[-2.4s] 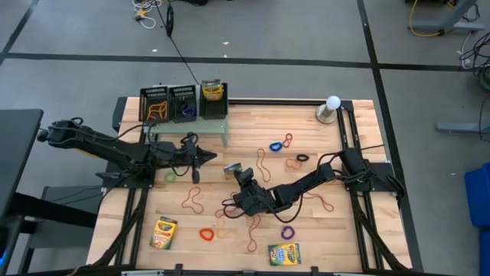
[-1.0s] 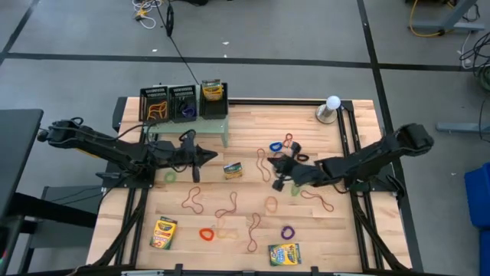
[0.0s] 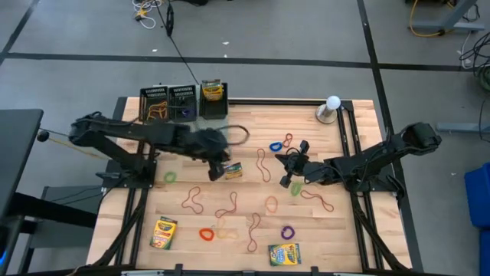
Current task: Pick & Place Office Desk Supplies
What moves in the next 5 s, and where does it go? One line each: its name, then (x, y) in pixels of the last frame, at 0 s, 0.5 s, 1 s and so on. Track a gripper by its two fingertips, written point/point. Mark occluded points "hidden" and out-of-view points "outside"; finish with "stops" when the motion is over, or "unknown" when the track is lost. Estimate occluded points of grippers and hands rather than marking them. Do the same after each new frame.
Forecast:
yellow crayon box: (233, 170) hidden hidden hidden (214, 100) (214, 99) (214, 97) stops
robot's left gripper: (230, 156)/(230, 159) (232, 162)/(236, 172) (234, 166)/(236, 175) (233, 159)/(233, 164) (220, 106)/(220, 111) (209, 89)/(209, 93) (213, 92)/(213, 96) (214, 92)/(214, 97) (213, 91)/(213, 98) (211, 85)/(211, 93) (207, 81)/(208, 89)

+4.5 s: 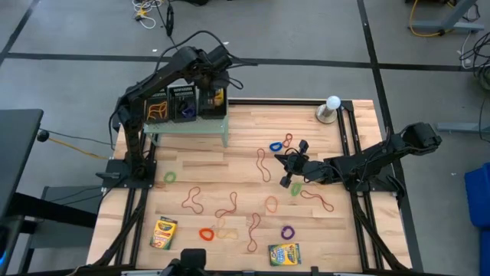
red rubber band: (227, 206) (227, 206) (227, 206) (227, 206) (227, 206) hidden hidden hidden (215, 159) (199, 147) (180, 131)
robot's left gripper: (211, 85)/(211, 93) (207, 81)/(208, 89) (220, 122)/(220, 123) (232, 169)/(233, 170) (244, 197)/(244, 198) (233, 210)/(234, 215) (233, 209)/(235, 215) (223, 202)/(223, 203) (214, 167)/(215, 167) (194, 120)/(194, 120) (156, 82)/(156, 82)
robot's right gripper: (275, 156)/(275, 155) (274, 156)/(275, 155) (274, 158)/(274, 158) (274, 154)/(275, 154) (271, 165)/(272, 165) stops

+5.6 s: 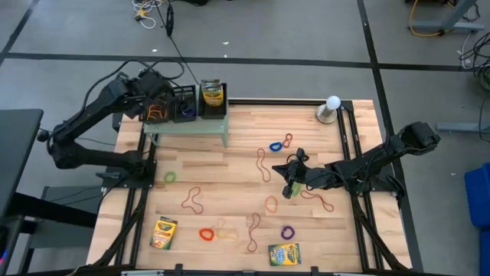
green hair tie: (296, 189) (296, 189) (296, 189) (296, 189) (296, 189) (296, 189) (296, 189) (296, 189) (296, 189) hidden (285, 179)
robot's left gripper: (146, 86)/(146, 86) (148, 96)/(150, 97) (151, 95)/(157, 98) (193, 123)/(194, 123) (220, 157)/(220, 157) (248, 184)/(248, 184) (242, 189)/(242, 189) (245, 189)/(245, 190) (245, 191)/(245, 191) (245, 191)/(245, 191) (239, 179)/(239, 179)
robot's right gripper: (272, 168)/(272, 167) (272, 168)/(272, 167) (272, 168)/(272, 167) (272, 166)/(272, 166) (271, 166)/(272, 166) (272, 166)/(272, 166) (287, 161)/(288, 160) (303, 158)/(310, 157) (297, 181)/(304, 178) (297, 186)/(302, 182) (293, 180)/(294, 179)

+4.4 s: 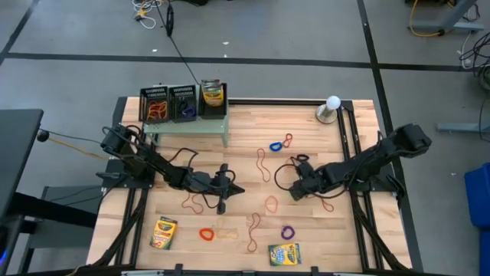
green hair tie: hidden (285, 179) (280, 176) (272, 170) (265, 165) (258, 160) (218, 130) (191, 103) hidden hidden (181, 104)
robot's left gripper: (245, 191)/(245, 191) (242, 182)/(242, 182) (243, 173)/(244, 177) (254, 166)/(257, 173) (259, 164)/(262, 170) (256, 163)/(256, 163) (212, 127)/(212, 128) (183, 100)/(183, 100) (181, 95)/(186, 98) (191, 107)/(195, 112) (219, 157)/(219, 158)
robot's right gripper: (297, 186)/(303, 182) (296, 184)/(297, 182) (273, 162)/(274, 160) (269, 162)/(270, 161) (268, 164)/(269, 162) (268, 164)/(272, 159) (268, 165)/(273, 159) (270, 163)/(271, 162) stops

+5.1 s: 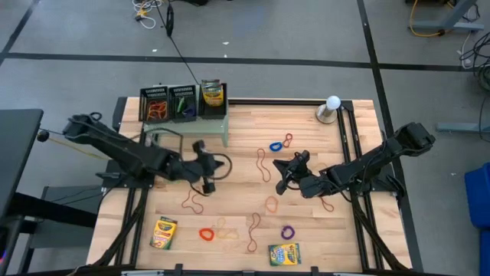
red rubber band: (192, 201) (192, 201) (192, 201) (192, 201) (205, 189) (227, 169) (193, 137) (159, 106) (160, 104) (157, 105) (157, 106)
robot's left gripper: (224, 162)/(224, 163) (226, 196)/(226, 197) (195, 206)/(194, 212) (192, 207)/(192, 210) (207, 202)/(207, 202) (220, 163)/(220, 163) (194, 105)/(194, 105) (154, 82)/(154, 82) (146, 86)/(146, 86) (148, 97)/(150, 98) (152, 105)/(158, 109)

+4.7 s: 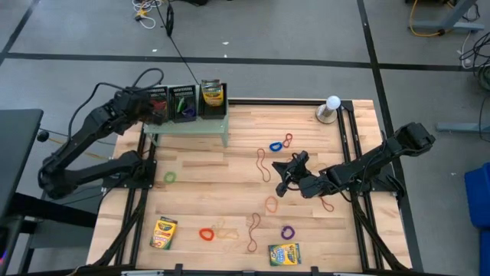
peach hair tie: hidden hidden hidden (293, 163) (293, 163) (293, 163) (293, 163) hidden hidden hidden (255, 173)
robot's left gripper: (148, 100)/(152, 102) (158, 113)/(161, 114) (187, 124)/(187, 124) (208, 150)/(208, 151) (218, 165)/(218, 165) (230, 180)/(230, 181) (239, 188)/(239, 189) (240, 179)/(240, 179) (241, 175)/(242, 181) (249, 170)/(251, 178) (250, 172)/(251, 177)
robot's right gripper: (272, 164)/(273, 163) (272, 164)/(273, 163) (272, 164)/(273, 163) (272, 167)/(273, 166) (286, 172)/(286, 171) (307, 175)/(311, 174) (299, 164)/(304, 163) (295, 165)/(295, 165) (272, 164)/(272, 164) (259, 167)/(260, 167) (257, 169)/(257, 169)

